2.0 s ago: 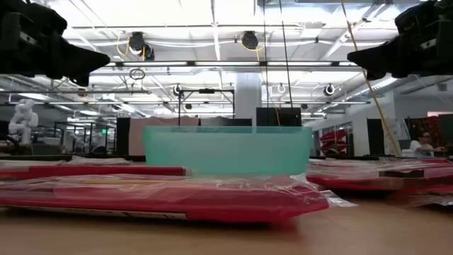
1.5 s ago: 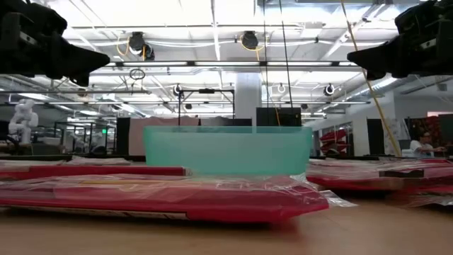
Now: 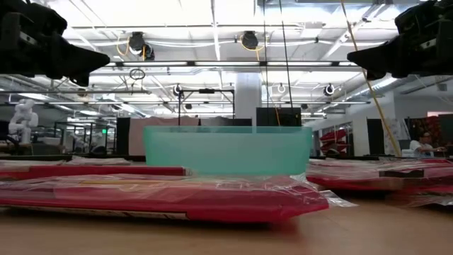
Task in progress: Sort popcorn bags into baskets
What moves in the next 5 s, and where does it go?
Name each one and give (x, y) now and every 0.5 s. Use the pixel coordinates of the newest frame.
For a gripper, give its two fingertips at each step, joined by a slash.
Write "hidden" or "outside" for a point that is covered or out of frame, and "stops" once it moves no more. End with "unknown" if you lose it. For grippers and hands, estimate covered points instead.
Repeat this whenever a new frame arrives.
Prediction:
red popcorn bag: (306, 163) (306, 163) (306, 163) (306, 163) (306, 163) (306, 163) (306, 163) (306, 163) (306, 163) (305, 162) (293, 150)
robot's left gripper: (109, 62)/(107, 61) (109, 62)/(107, 61) (109, 62)/(107, 60) (110, 55)/(108, 53) (109, 62)/(107, 60) (109, 63)/(107, 61) (109, 63)/(107, 61) (109, 63)/(107, 61) (110, 62)/(108, 61) (111, 61)/(110, 59) (122, 50)/(122, 49)
robot's right gripper: (349, 56)/(349, 56) (349, 56)/(349, 56) (349, 56)/(349, 56) (349, 54)/(349, 54) (338, 70)/(338, 70) (306, 61)/(306, 61) (302, 108)/(303, 107) (320, 149)/(319, 145) (324, 165)/(324, 159) (330, 167)/(330, 167) (305, 139)/(305, 139)

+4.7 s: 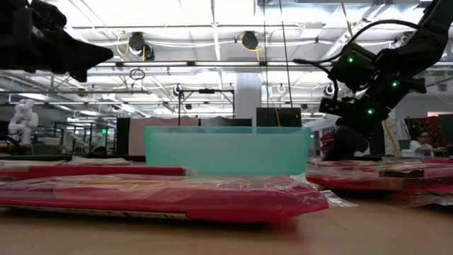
red popcorn bag: (304, 161) (286, 142) (271, 111) (244, 58) (237, 46) (231, 59) (223, 69) (190, 66) (187, 52) (184, 38) (193, 19)
robot's left gripper: (114, 54)/(112, 53) (131, 43)/(131, 42) (167, 48)/(168, 45) (187, 56)/(189, 49) (200, 49)/(199, 39) (214, 64)/(213, 59) (211, 72)/(211, 71) (179, 66)/(179, 66) (172, 56)/(172, 56) (177, 37)/(177, 36) (187, 16)/(187, 14)
robot's right gripper: (324, 160)/(324, 160) (295, 123)/(295, 123) (281, 83)/(281, 83) (261, 29)/(261, 29) (256, 13)/(256, 13) (250, 26)/(250, 26) (245, 35)/(245, 35) (229, 20)/(235, 26) (204, 11)/(218, 20) (209, 22)/(222, 28) (202, 14)/(214, 26)

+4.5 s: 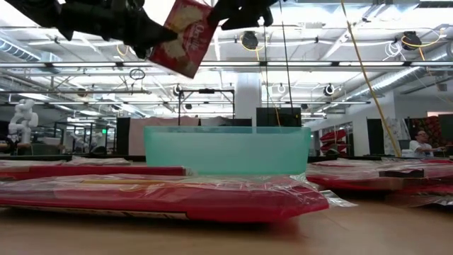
red popcorn bag: (184, 38) (193, 19) (202, 1) (212, 8) (214, 15) (214, 19) (214, 22) (216, 30) (220, 31) (227, 48) (236, 79)
robot's left gripper: (177, 37)/(177, 36) (187, 16)/(187, 14) outside (196, 2)/outside (195, 4)/outside (192, 9)/(188, 2) (209, 20)/(205, 9) (208, 27)/(208, 25) (215, 27)/(214, 25) (214, 53)/(212, 40) (192, 88)/(191, 80)
robot's right gripper: (209, 22)/(222, 28) (202, 14)/(214, 26) (205, 7)/(208, 12) (218, 16)/(219, 17) (219, 27)/(219, 29) (219, 30)/(220, 31) (218, 31)/(219, 33) (225, 26)/(232, 35) (231, 22)/(235, 28) (244, 42)/(244, 43) (267, 86)/(268, 87)

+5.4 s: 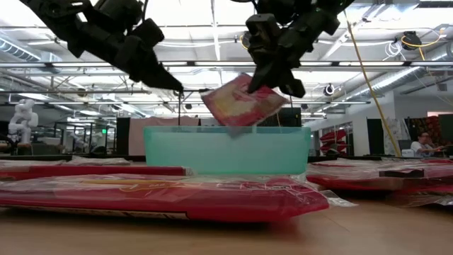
red popcorn bag: (243, 104) (243, 102) (257, 110) (268, 129) (272, 143) (273, 151) (274, 157) (276, 163) (277, 167) stops
translucent teal basket: (227, 151) (227, 151) (227, 151) (227, 151) (226, 151) (228, 151) (233, 151) (239, 151) stops
robot's left gripper: (183, 88)/(181, 85) (181, 85)/(180, 83) (178, 89)/(176, 90) (177, 93)/(175, 93) (174, 96)/(173, 97) (174, 97)/(173, 97) (176, 93)/(176, 93) (174, 98)/(173, 98) (172, 100)/(171, 101) (167, 109)/(165, 110) (171, 102)/(168, 102)
robot's right gripper: (248, 93)/(249, 94) (246, 90)/(248, 91) (261, 100)/(263, 101) (271, 112)/(273, 113) (271, 140)/(273, 140) (271, 138)/(275, 140) (281, 119)/(290, 124) (242, 121)/(252, 127) (244, 154)/(248, 155) (266, 160)/(266, 160) (277, 158)/(277, 158)

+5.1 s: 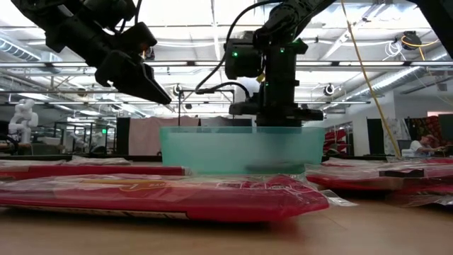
red popcorn bag: (93, 172) (93, 172) (93, 172) (93, 172) (93, 172) (93, 172) (93, 172) (99, 172) (109, 171) (104, 171) (90, 162)
red popcorn bag: (159, 199) (159, 199) (159, 199) (159, 199) (159, 199) (159, 199) (159, 199) (159, 199) (163, 199) (172, 197) (176, 197)
robot's left gripper: (171, 101)/(168, 102) (170, 100)/(167, 101) (119, 104)/(118, 101) (98, 132)/(97, 131) (85, 140)/(74, 137) (78, 144)/(49, 142) (75, 148)/(39, 150) (58, 181)/(12, 185) (60, 181)/(45, 180) (52, 177)/(51, 177) (19, 152)/(19, 151)
robot's right gripper: (280, 158)/(280, 158) (284, 153)/(284, 153) (240, 97)/(240, 97) (220, 75)/(220, 75) (209, 51)/(209, 51) (216, 62)/(216, 62) (214, 65)/(215, 67) (213, 55)/(217, 61) (206, 16)/(209, 25) (205, 17)/(207, 25) outside

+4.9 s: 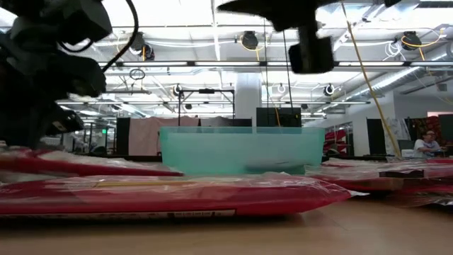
red popcorn bag: (88, 166) (99, 146) (100, 95) (148, 20) (172, 3) (186, 2) (190, 1) (190, 1) (193, 2) (211, 3) (220, 5)
robot's left gripper: (21, 158)/(21, 158) (30, 133)/(30, 133) (86, 39)/(86, 39) outside outside outside outside outside outside outside outside
robot's right gripper: outside outside outside/(267, 7) outside outside outside outside outside outside outside/(210, 7) (217, 5)/(215, 8)

